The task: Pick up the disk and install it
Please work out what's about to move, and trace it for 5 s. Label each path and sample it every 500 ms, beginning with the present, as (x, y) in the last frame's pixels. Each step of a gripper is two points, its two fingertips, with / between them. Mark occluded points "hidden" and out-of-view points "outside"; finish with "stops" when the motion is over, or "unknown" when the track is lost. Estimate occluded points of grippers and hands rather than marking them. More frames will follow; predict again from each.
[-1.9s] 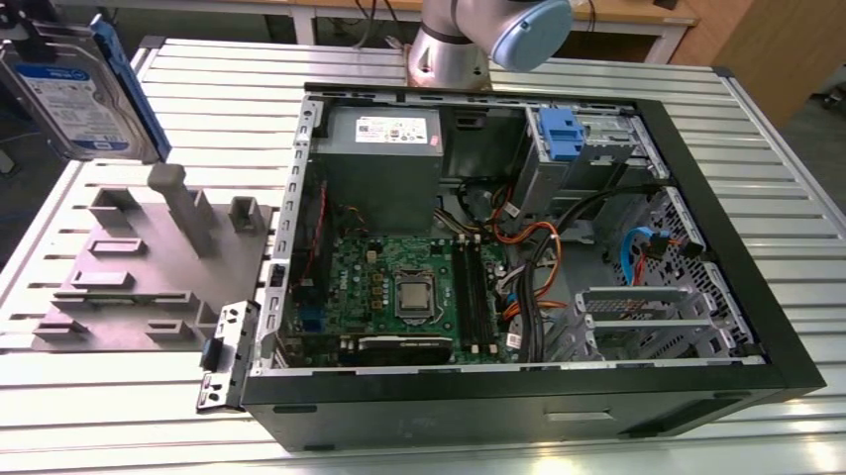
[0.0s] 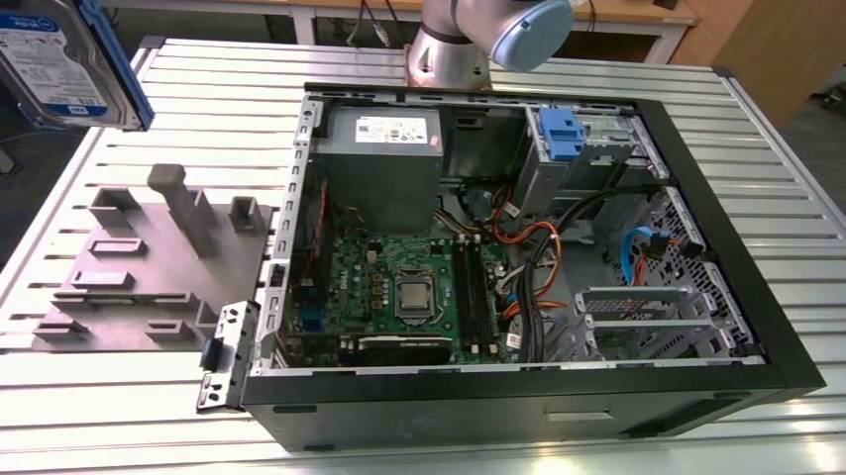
hard disk in blue caddy: (59, 54) (54, 44) (50, 37) (46, 31) (43, 25) (40, 21) (39, 19) (37, 17) (32, 11) (26, 5) (22, 2)
gripper: outside/(18, 9) outside outside outside outside outside outside outside outside outside outside

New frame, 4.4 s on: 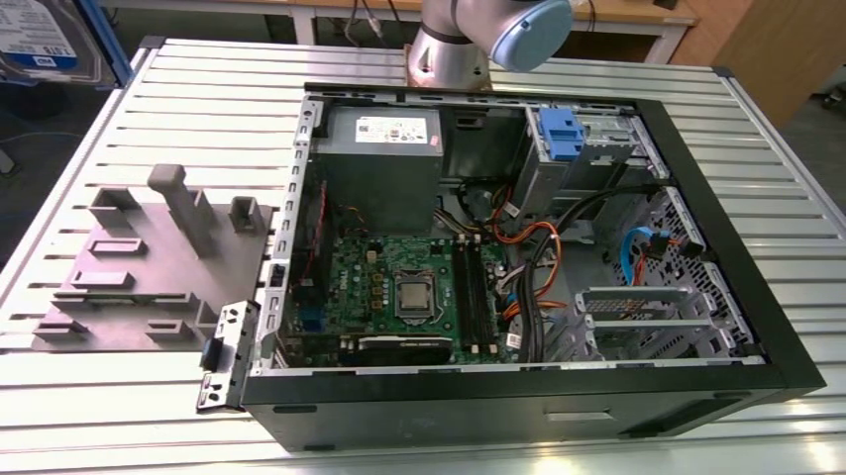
hard disk in blue caddy: (26, 5) (23, 3) (24, 1) (30, 0) (43, 0) (58, 0) (74, 0) (89, 1) (105, 1) (122, 1) (137, 2)

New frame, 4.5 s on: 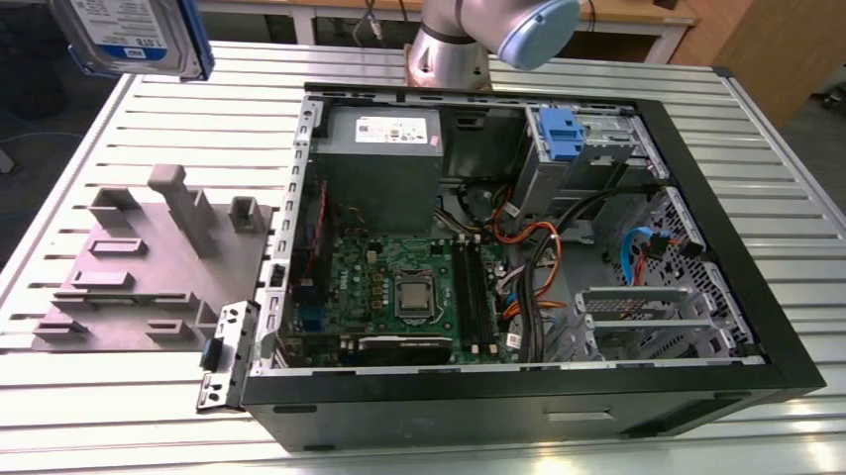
hard disk in blue caddy: (122, 1) (137, 2) (152, 2) (167, 2) (180, 3) (191, 3) (202, 3) (213, 4) (225, 4) (230, 4) (232, 4)

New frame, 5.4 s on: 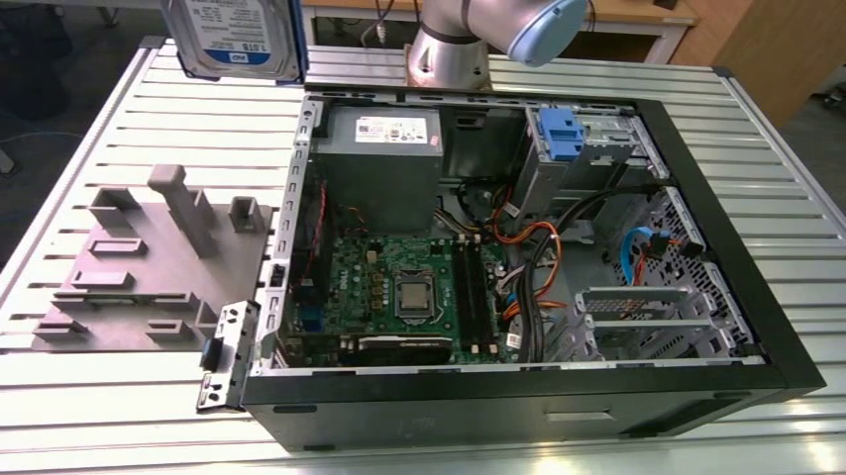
hard disk in blue caddy: (233, 4) (249, 4) (264, 5) (280, 5) (296, 5) (313, 6) (330, 6) (347, 7) (363, 8) (379, 8) (394, 9)

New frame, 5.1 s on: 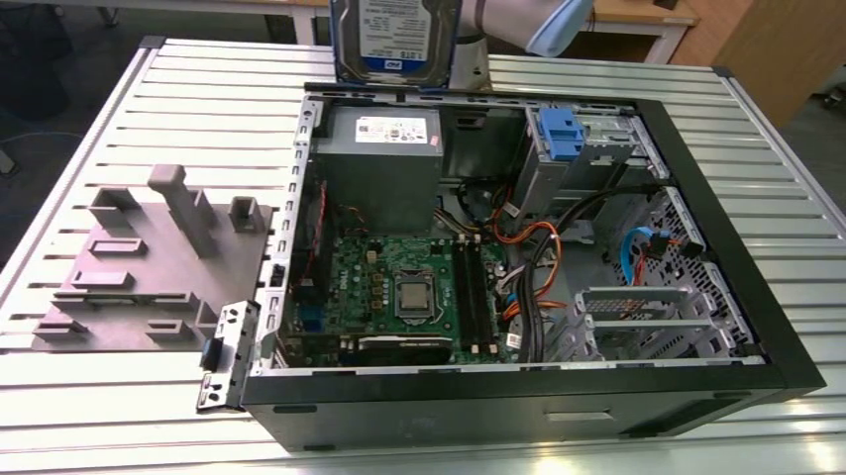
hard disk in blue caddy: (397, 9) (413, 9) (425, 10) (436, 11) (440, 13) (444, 16) (447, 19) (451, 22) (455, 26) (459, 30) (463, 33)

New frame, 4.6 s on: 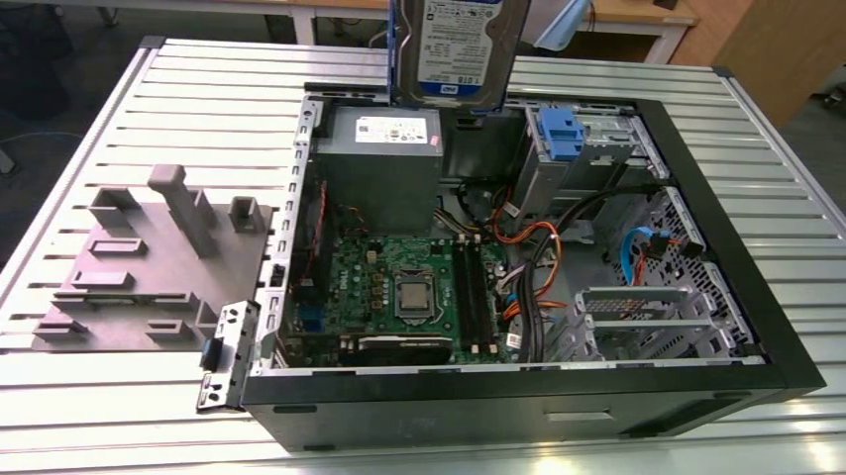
hard disk in blue caddy: (460, 30) (464, 34) (468, 37) (472, 43) (475, 48) (479, 53) (482, 58) (486, 63) (490, 70) (494, 77) (497, 83)
gripper: outside outside outside outside outside/(487, 1) outside/(491, 8) outside/(494, 13) (494, 1)/(498, 20) (498, 8)/(501, 27) (501, 14)/(505, 34) (504, 21)/(508, 41)

